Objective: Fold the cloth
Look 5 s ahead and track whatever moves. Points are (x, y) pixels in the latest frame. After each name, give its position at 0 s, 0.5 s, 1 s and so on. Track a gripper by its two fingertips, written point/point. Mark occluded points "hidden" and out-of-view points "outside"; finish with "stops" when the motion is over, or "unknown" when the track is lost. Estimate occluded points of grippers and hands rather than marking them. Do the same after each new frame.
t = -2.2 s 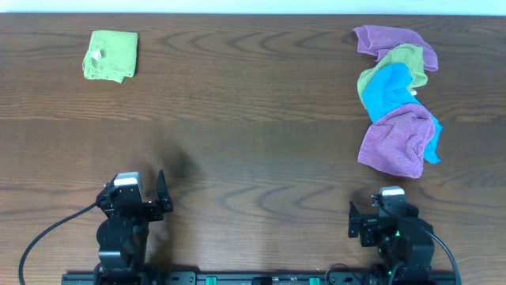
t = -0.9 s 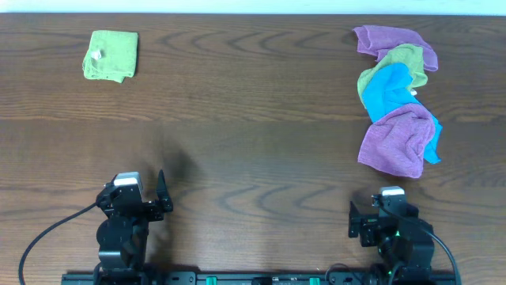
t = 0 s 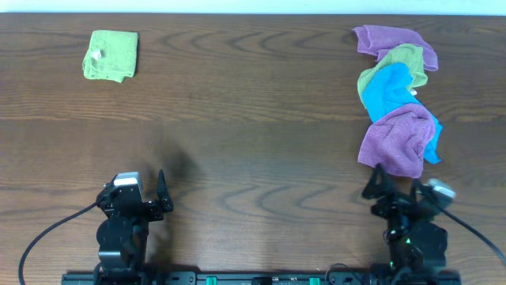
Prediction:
purple cloth: (398, 140) (398, 140) (398, 140) (395, 143) (395, 143) (395, 143) (394, 141) (351, 104) (311, 64) (299, 46) (267, 47)
robot's right gripper: (382, 163)/(415, 179) (413, 166)/(428, 199) (416, 153)/(422, 174) (430, 107)/(430, 107) (403, 108)/(429, 134) (392, 145)/(421, 166) (403, 150)/(403, 150) (369, 70)/(369, 70) (319, 54)/(319, 54) (330, 3)/(330, 3) (284, 22)/(315, 13)

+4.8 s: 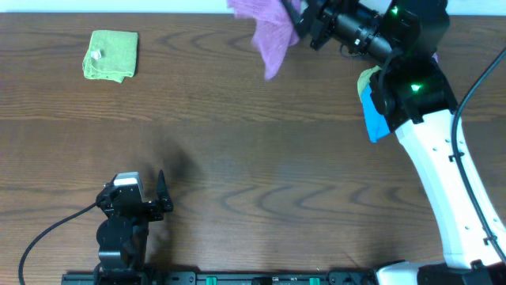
purple cloth: (271, 24) (261, 82) (252, 129) (252, 129) (268, 130) (278, 130) (278, 130) (278, 130) (280, 125) (284, 117) (287, 110)
robot's right gripper: outside (283, 58)/(313, 58) (257, 118)/(285, 103) (280, 107)/(280, 107) (327, 100)/(339, 100) (296, 114)/(329, 108) (288, 113)/(320, 100) (274, 118)/(301, 99) (280, 117)/(299, 100) (308, 80)/(308, 80) (316, 62)/(353, 58)

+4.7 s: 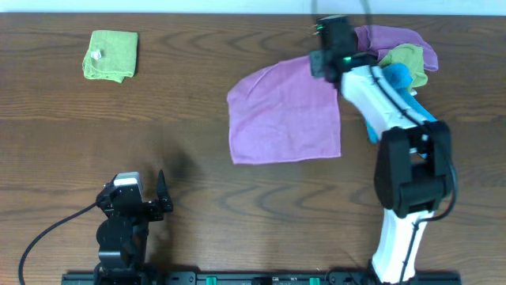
robot's left gripper: (121, 177)/(161, 172) (121, 177)/(161, 172) (121, 177)/(161, 172) (121, 177)/(161, 172) (121, 177)/(161, 172) (121, 177)/(161, 172) (121, 177)/(161, 172) (142, 177)/(175, 172) (167, 160)/(182, 159) (203, 142)/(223, 138) (244, 105)/(272, 111)
robot's right gripper: (320, 56)/(351, 52) (306, 58)/(343, 52) (328, 54)/(365, 55) (315, 66)/(351, 67) (310, 68)/(345, 71) (304, 75)/(333, 70) (291, 99)/(317, 89) (306, 97)/(342, 85) (326, 121)/(368, 107) (324, 108)/(367, 94) (347, 89)/(394, 79)

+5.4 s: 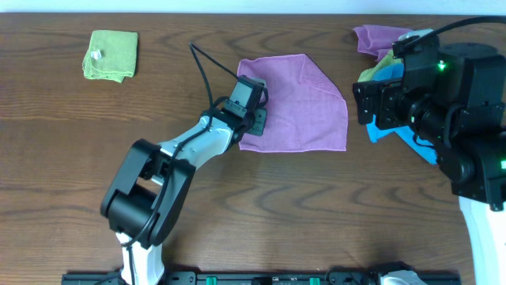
purple cloth: (290, 105) (286, 107) (244, 127) (236, 134) (242, 137) (242, 137) (242, 137) (242, 137) (243, 136) (248, 133) (255, 129)
robot's left gripper: (254, 115)/(255, 115) (246, 121)/(247, 121) (194, 139)/(195, 140) (198, 154)/(199, 154) (205, 156)/(205, 156) (181, 135)/(182, 135) (180, 133)/(181, 133) (155, 121)/(160, 120) (158, 133)/(164, 132) (158, 135)/(164, 134) (183, 153)/(188, 152)
robot's right gripper: (354, 87)/(402, 78) (354, 87)/(402, 79) (356, 86)/(406, 78) (348, 63)/(396, 56) (349, 67)/(393, 57) (260, 99)/(287, 78) (235, 122)/(257, 99) (235, 112)/(256, 91) (245, 111)/(265, 91) (272, 100)/(294, 81) (293, 95)/(316, 78)

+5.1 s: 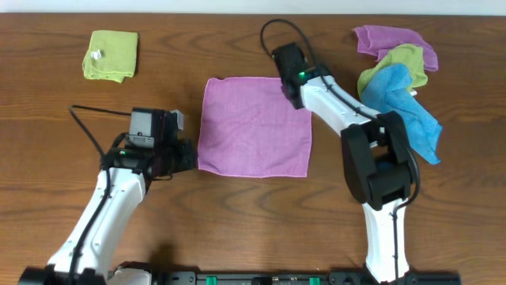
purple cloth: (257, 127) (257, 127) (257, 127) (257, 127) (257, 127) (257, 127) (257, 127) (257, 124) (258, 107) (259, 93) (259, 92)
robot's left gripper: (192, 155)/(198, 154) (200, 163)/(205, 162) (187, 159)/(203, 155) (195, 165)/(209, 158) (199, 164)/(213, 157) (200, 164)/(215, 156) (208, 165)/(209, 164) (213, 150)/(214, 150) (209, 104)/(209, 104) (214, 63)/(215, 62) (212, 87)/(213, 87)
robot's right gripper: (305, 92)/(329, 77) (314, 78)/(340, 69) (348, 93)/(378, 94) (314, 149)/(328, 152) (310, 163)/(327, 171) (296, 164)/(310, 174) (298, 171)/(301, 174) (303, 157)/(303, 157) (305, 114)/(305, 114) (303, 71)/(303, 71) (304, 93)/(304, 94)

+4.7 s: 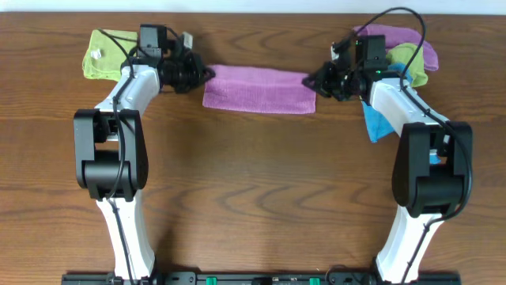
purple cloth: (259, 89) (259, 93) (259, 93) (259, 93) (253, 97) (245, 100) (242, 101) (242, 101) (241, 101) (260, 104) (262, 106)
robot's left gripper: (214, 78)/(214, 78) (204, 93)/(222, 82) (204, 54)/(204, 54) (215, 79)/(216, 79) (221, 91)/(222, 91) (201, 102)/(201, 102) (201, 102)/(202, 102) (202, 102)/(203, 102) (202, 102)/(203, 102) (202, 86)/(203, 86) (159, 52)/(159, 52)
robot's right gripper: (303, 84)/(303, 84) (297, 88)/(313, 99) (316, 68)/(316, 68) (311, 72)/(311, 72) (315, 80)/(315, 80) (311, 77)/(317, 78) (302, 82)/(317, 93) (285, 87)/(298, 97) (277, 94)/(282, 98) (290, 97)/(290, 97) (315, 85)/(315, 85)

